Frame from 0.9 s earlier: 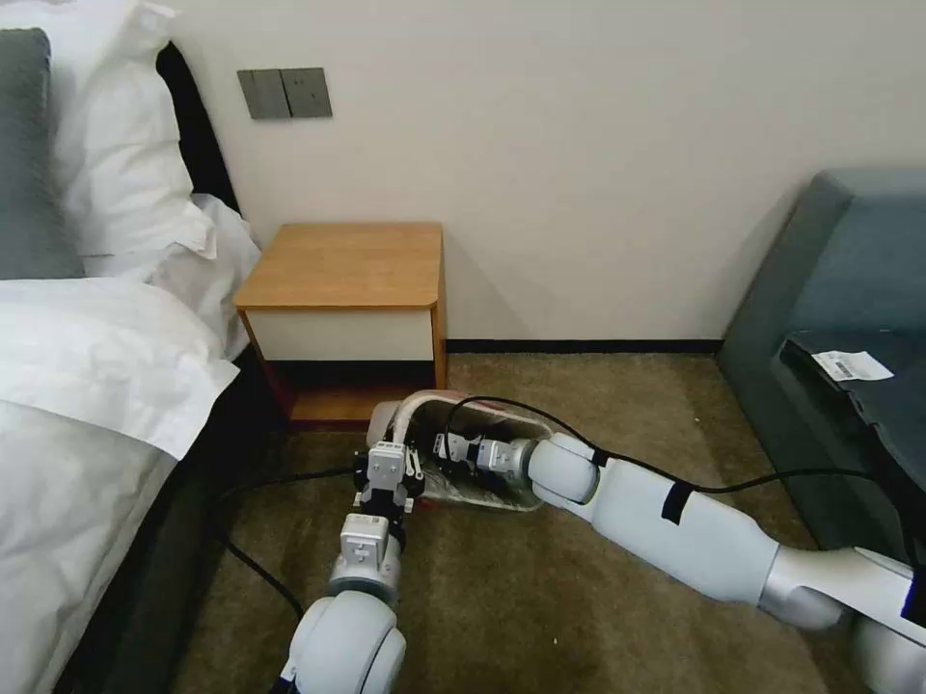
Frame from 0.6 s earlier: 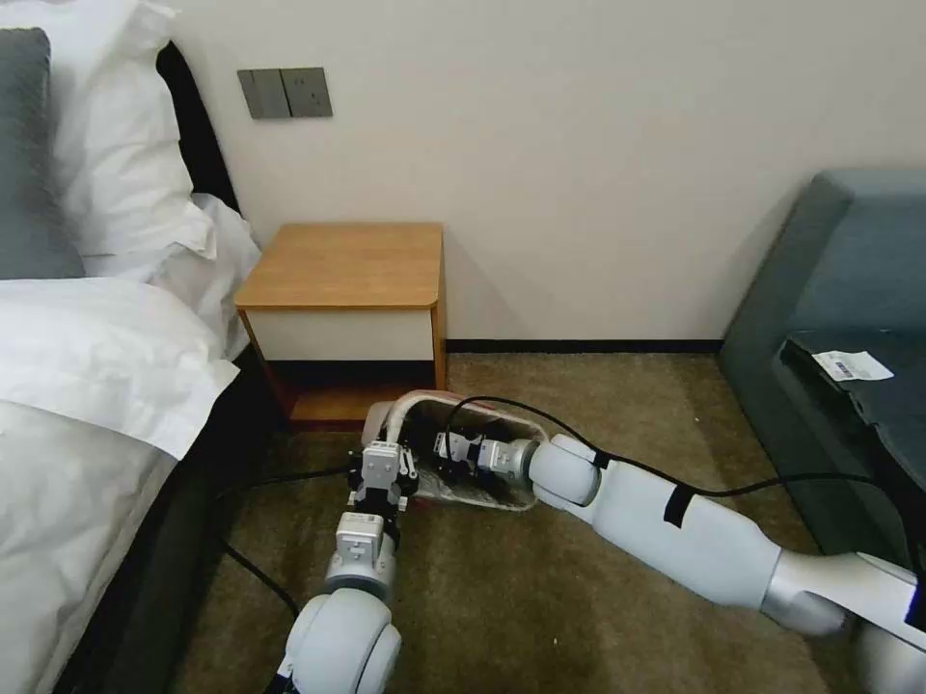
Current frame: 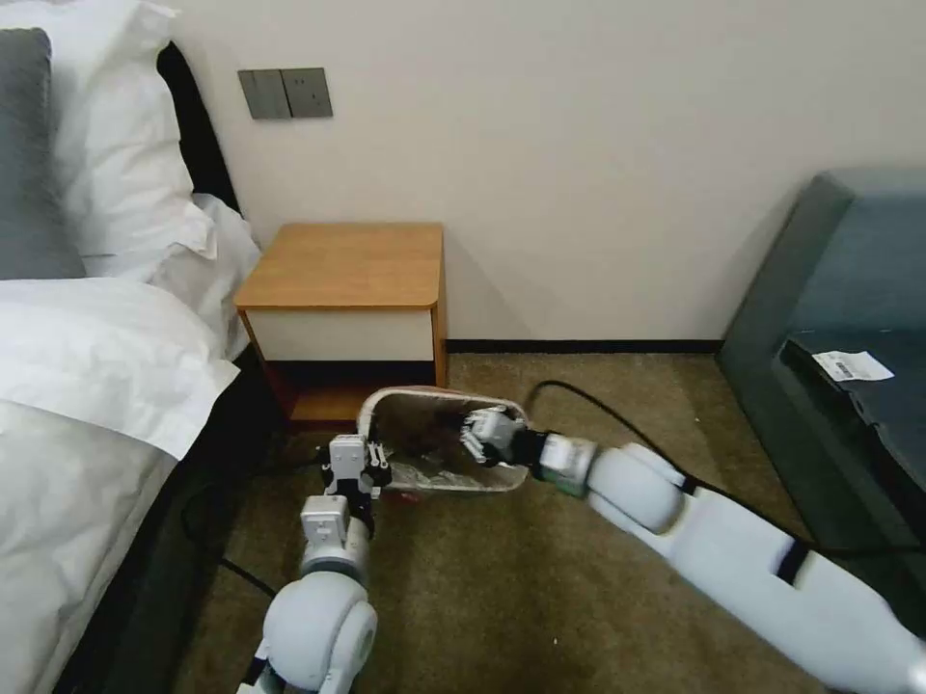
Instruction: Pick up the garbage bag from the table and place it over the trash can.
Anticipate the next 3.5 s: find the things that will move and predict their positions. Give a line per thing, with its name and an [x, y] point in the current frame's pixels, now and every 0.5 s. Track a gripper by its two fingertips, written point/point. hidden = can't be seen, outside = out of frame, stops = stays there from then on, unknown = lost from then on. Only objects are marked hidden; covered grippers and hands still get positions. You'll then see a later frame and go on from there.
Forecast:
pale green trash can: [437, 442] [460, 471] [463, 492] [464, 496] stops
clear drawstring garbage bag: [440, 442] [467, 471] [470, 490] [470, 490] [460, 484] stops
robot's left gripper: [366, 421]/[372, 420] [385, 454]/[390, 453] [395, 476]/[400, 475] [393, 481]/[408, 477] [369, 474]/[415, 465] [326, 415]/[382, 407] [308, 406]/[354, 407] [317, 419]/[364, 419]
robot's right gripper: [444, 411]/[444, 412] [526, 310]/[504, 325] [544, 305]/[485, 344] [542, 306]/[481, 349] [542, 307]/[480, 346] [569, 353]/[505, 366] [570, 401]/[508, 408] [573, 401]/[511, 408]

